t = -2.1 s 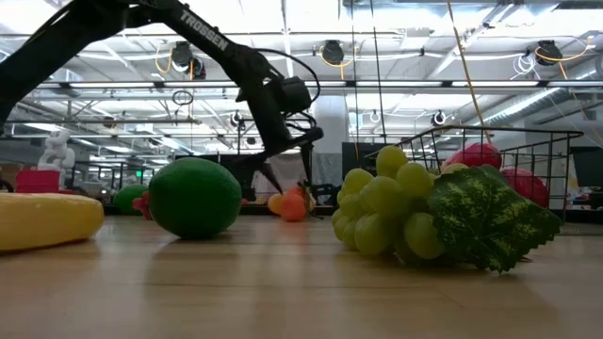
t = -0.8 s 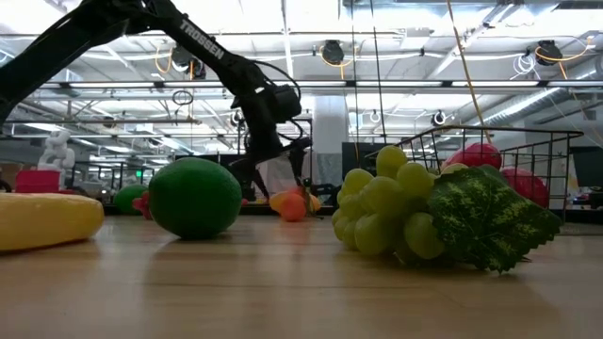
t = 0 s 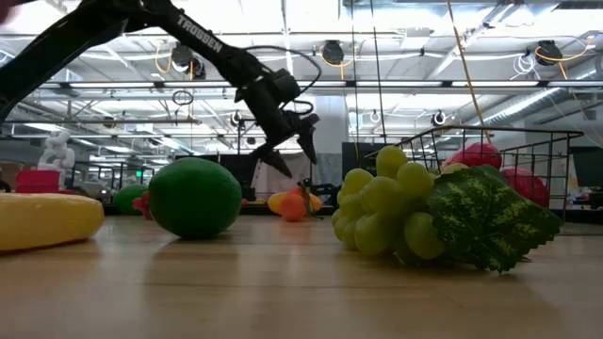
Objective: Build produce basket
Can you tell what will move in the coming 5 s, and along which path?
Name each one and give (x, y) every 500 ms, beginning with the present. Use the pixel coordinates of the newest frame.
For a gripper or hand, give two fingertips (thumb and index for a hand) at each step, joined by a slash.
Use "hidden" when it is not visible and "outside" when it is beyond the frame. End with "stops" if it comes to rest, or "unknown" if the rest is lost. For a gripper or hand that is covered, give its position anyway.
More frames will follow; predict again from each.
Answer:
yellow-orange mango: (294, 203) (294, 203) (293, 202) (296, 202) (310, 198) (329, 95) (323, 33) (309, 15) (300, 18) (299, 16) (301, 12)
human hand: (0, 5)/(8, 13) (146, 0)/(184, 26) (58, 91)/(105, 109) (0, 146)/(52, 158) (0, 61)/(33, 66) outside outside outside outside outside outside
robot's left gripper: (291, 175)/(316, 162) (303, 172)/(304, 181) (288, 193)/(288, 203) (284, 200)/(287, 209) (295, 196)/(297, 203) (316, 105)/(323, 104) (315, 19)/(323, 10) (297, 33)/(303, 25) (291, 32)/(294, 26) stops
robot's right gripper: outside outside outside outside outside outside outside outside/(328, 6) outside/(318, 9) outside/(324, 19) outside/(319, 18)

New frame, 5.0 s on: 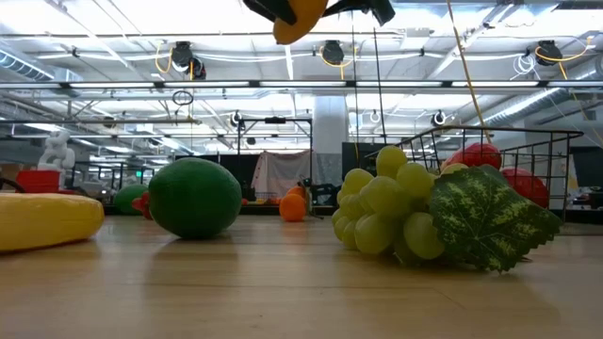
yellow-orange mango: (301, 12) (302, 16) (312, 22) (381, 60) (413, 121) (414, 155) (411, 167) stops
robot's left gripper: (291, 30)/(294, 24) (289, 33)/(293, 28) (285, 33)/(293, 28) (248, 69)/(265, 64) (242, 81)/(259, 77) (245, 80)/(267, 72) (206, 82)/(226, 68) (180, 68)/(200, 44) (52, 87)/(89, 67) outside/(66, 105) outside/(17, 191)
robot's right gripper: outside/(319, 18) outside/(321, 23) (309, 1)/(323, 26) (379, 41)/(397, 58) (411, 107)/(429, 116) (411, 123)/(439, 141) (408, 47)/(434, 81) outside/(404, 25) outside/(385, 7) outside outside

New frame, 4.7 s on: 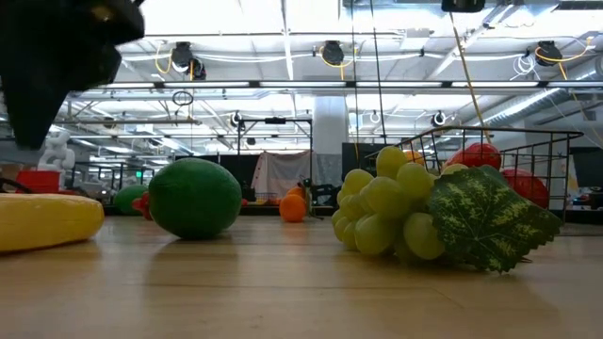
yellow banana: (38, 222) (38, 222) (49, 190) (106, 13) hidden hidden hidden hidden hidden hidden hidden
robot's left gripper: outside/(35, 148) outside/(6, 237) outside (132, 33)/(137, 1) outside outside outside outside outside outside (262, 7)/outside

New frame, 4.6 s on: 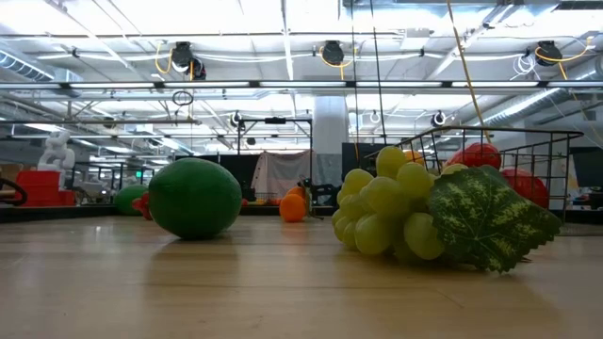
robot's left gripper: outside (261, 9)/outside (271, 14)/outside (287, 13)/outside outside (341, 10)/outside (343, 8)/outside (343, 7)/outside (342, 9)/outside (343, 7)/outside (343, 1)/outside

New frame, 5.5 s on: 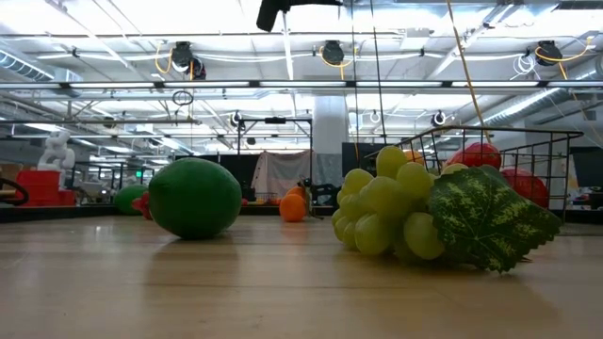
yellow banana: hidden (448, 54) (469, 103) (462, 129) (452, 158) (454, 173) stops
robot's left gripper: (342, 3)/outside (330, 19)/outside (271, 57)/(299, 8) (261, 77)/(285, 36) (259, 77)/(286, 37) (242, 94)/(280, 62) (213, 118)/(256, 100) (214, 126)/(260, 106) (210, 145)/(263, 112) (205, 151)/(261, 112) (183, 168)/(231, 149)
robot's right gripper: outside (409, 34)/(414, 54) (414, 80)/(424, 93) (436, 120)/(450, 126) (428, 117)/(446, 125) (414, 61)/(428, 82) (424, 24)/(431, 52) (433, 5)/(435, 39) outside/(438, 35) (435, 1)/(435, 36) outside/(414, 32)

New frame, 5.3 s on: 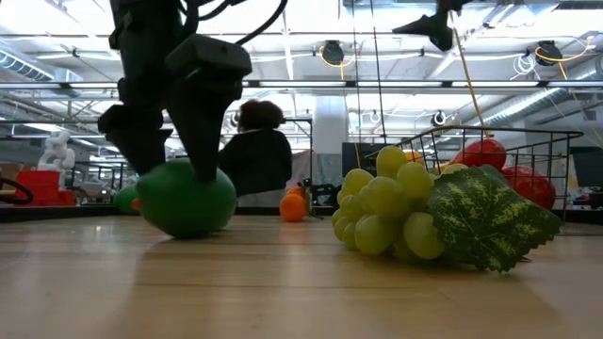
green lime: (187, 198) (185, 197) (332, 55) hidden hidden hidden hidden hidden hidden hidden hidden
robot's left gripper: (165, 196)/(213, 182) (172, 207)/(201, 195) (310, 90)/(353, 35) outside outside outside outside outside outside outside outside
robot's right gripper: outside/(393, 30) outside/(388, 18) outside outside outside outside outside outside outside outside outside/(355, 3)

